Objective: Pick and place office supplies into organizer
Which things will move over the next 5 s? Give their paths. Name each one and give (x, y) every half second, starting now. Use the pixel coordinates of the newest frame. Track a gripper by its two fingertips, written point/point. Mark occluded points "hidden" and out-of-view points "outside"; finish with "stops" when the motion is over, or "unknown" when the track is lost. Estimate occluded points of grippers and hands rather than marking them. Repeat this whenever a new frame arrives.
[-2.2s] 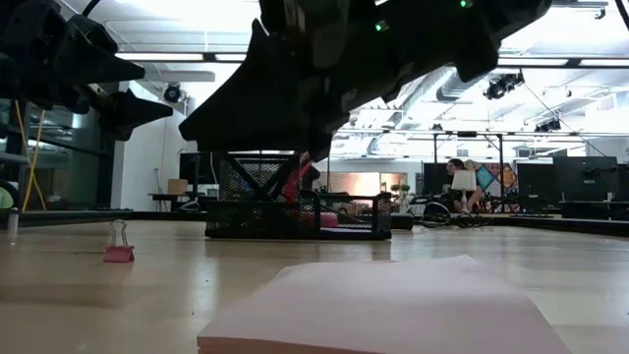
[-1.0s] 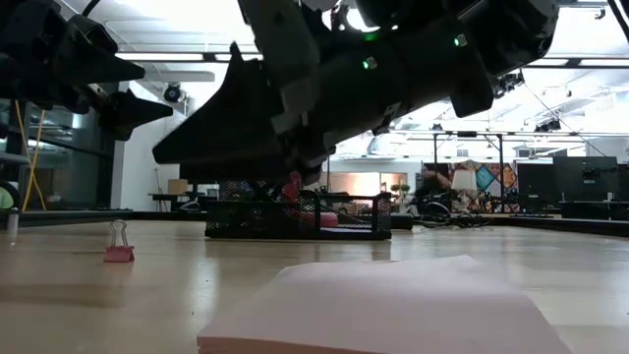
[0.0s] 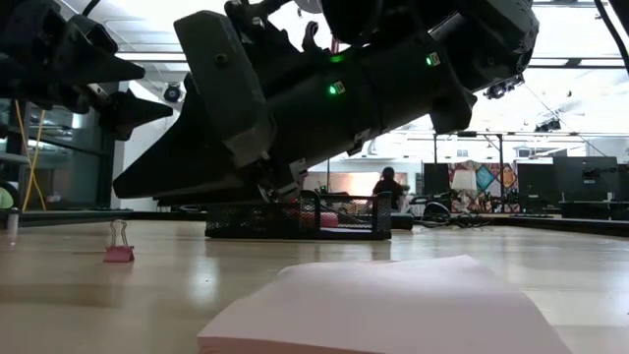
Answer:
robot's right gripper: (118, 183)/(152, 196) (121, 192)/(155, 201) (126, 200)/(160, 209) (76, 216)/(119, 224) (90, 231)/(127, 232) (113, 241)/(130, 241) (109, 232)/(112, 233) (119, 200)/(120, 201) (205, 178)/(206, 178) (231, 178)/(231, 178) (229, 187)/(247, 186)

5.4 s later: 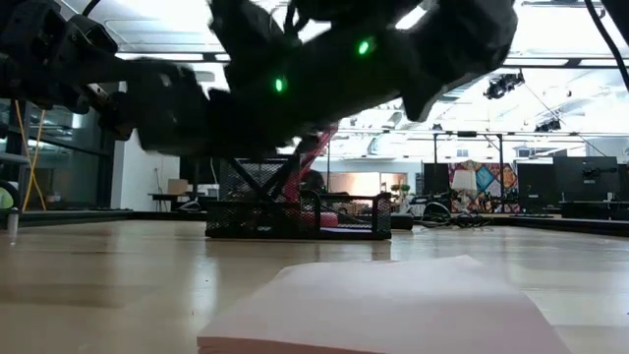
robot's left gripper: (171, 110)/(150, 80) (171, 110)/(150, 80) (171, 110)/(150, 80) (171, 110)/(150, 80) (171, 110)/(150, 80) (171, 110)/(150, 80) (171, 110)/(150, 80) (171, 110)/(150, 80) (171, 110)/(150, 80) (173, 112)/(157, 90) (149, 139)/(107, 110)
robot's right gripper: (159, 143)/(191, 145) outside/(40, 105) (189, 89)/(205, 116) (453, 17)/(429, 46) (529, 67)/(502, 84) (565, 25)/(534, 43) (576, 66)/(547, 79) (587, 57)/(556, 70) stops

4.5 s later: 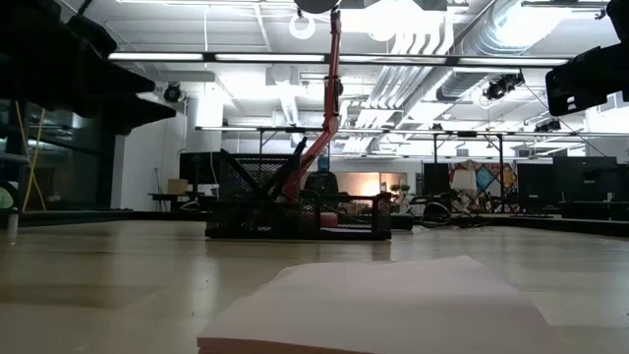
robot's left gripper: (173, 112)/(157, 90) (149, 139)/(107, 110) (112, 139)/(55, 117) (57, 153)/outside (51, 194)/outside (52, 216)/outside (53, 222)/outside (41, 226)/outside (30, 229)/outside (16, 228)/(14, 228) (16, 220)/(14, 221)

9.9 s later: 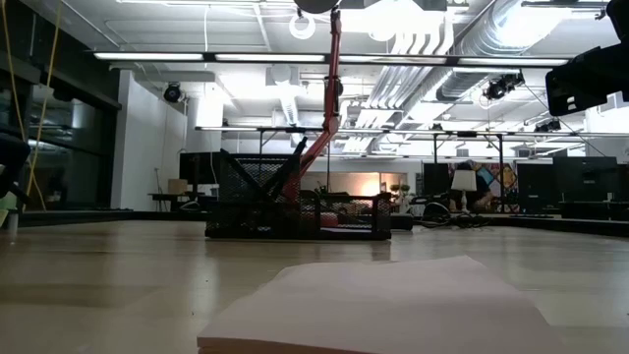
yellow sticky note pad: (2, 216) (4, 215) (4, 214) (4, 214) (7, 208) (6, 199) (8, 177) (13, 159) (17, 144) (19, 142) (24, 134)
robot's left gripper: (12, 212)/(11, 212) (16, 208)/(16, 208) (18, 205)/(18, 205) (18, 205)/(18, 205) (25, 197)/(23, 197) (25, 186)/(23, 186) (24, 169)/(23, 169) (36, 146)/(36, 146) (42, 136)/(40, 135) (44, 134)/(41, 134) (52, 123)/(50, 123)

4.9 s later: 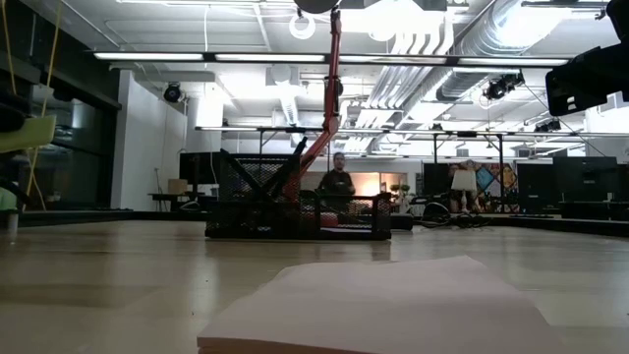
yellow sticky note pad: (24, 135) (27, 130) (32, 125) (38, 121) (44, 117) (52, 113) (57, 110) stops
robot's left gripper: (52, 126)/(51, 126) (53, 122)/(52, 122) (69, 110)/(68, 110) (70, 109)/(70, 109) (71, 109)/(70, 109) (79, 102)/(78, 101) stops

